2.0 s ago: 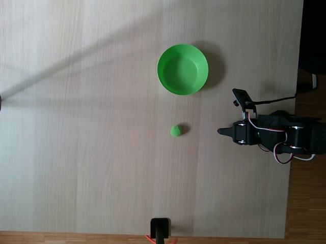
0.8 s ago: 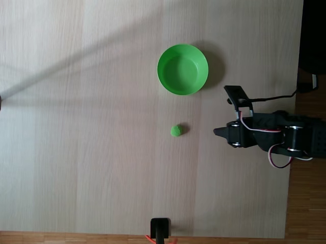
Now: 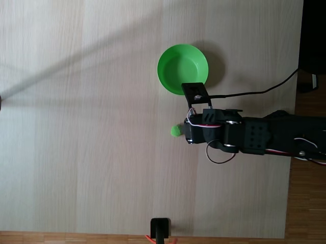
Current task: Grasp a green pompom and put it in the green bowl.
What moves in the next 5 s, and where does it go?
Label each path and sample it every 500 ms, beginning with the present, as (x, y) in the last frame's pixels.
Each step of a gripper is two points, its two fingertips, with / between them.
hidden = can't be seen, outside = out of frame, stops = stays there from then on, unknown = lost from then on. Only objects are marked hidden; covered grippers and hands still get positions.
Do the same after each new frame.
gripper: (185, 126)/(184, 126) (186, 125)/(170, 129) (188, 125)/(172, 129) (185, 124)/(169, 128) (186, 124)/(170, 128) (185, 127)/(170, 132) (185, 128)/(170, 133) (185, 128)/(170, 133) (181, 128)/(168, 132) (183, 128)/(170, 132) (182, 125)/(169, 128)

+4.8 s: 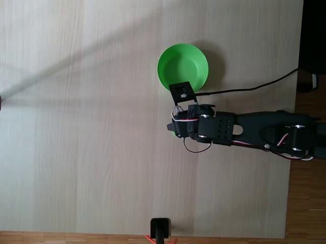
green pompom: (177, 131) hidden hidden hidden hidden hidden (184, 84) (185, 67) (187, 60) stops
gripper: (183, 121)/(170, 124) (182, 128)/(169, 131) (182, 126)/(171, 129) (182, 126)/(173, 128) (182, 125)/(177, 127) (177, 109)/(172, 110) (189, 71)/(184, 71) (189, 61)/(171, 57) (195, 84)/(180, 85) (221, 111)/(221, 111) (226, 131)/(226, 131)

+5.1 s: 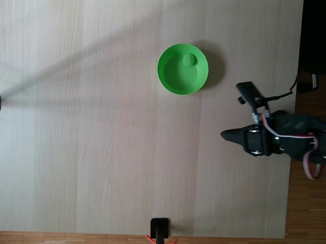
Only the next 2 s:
gripper: (222, 131)/(222, 131) (217, 136)/(217, 136) (217, 135)/(217, 135) (218, 132)/(218, 132) (216, 132)/(216, 132)

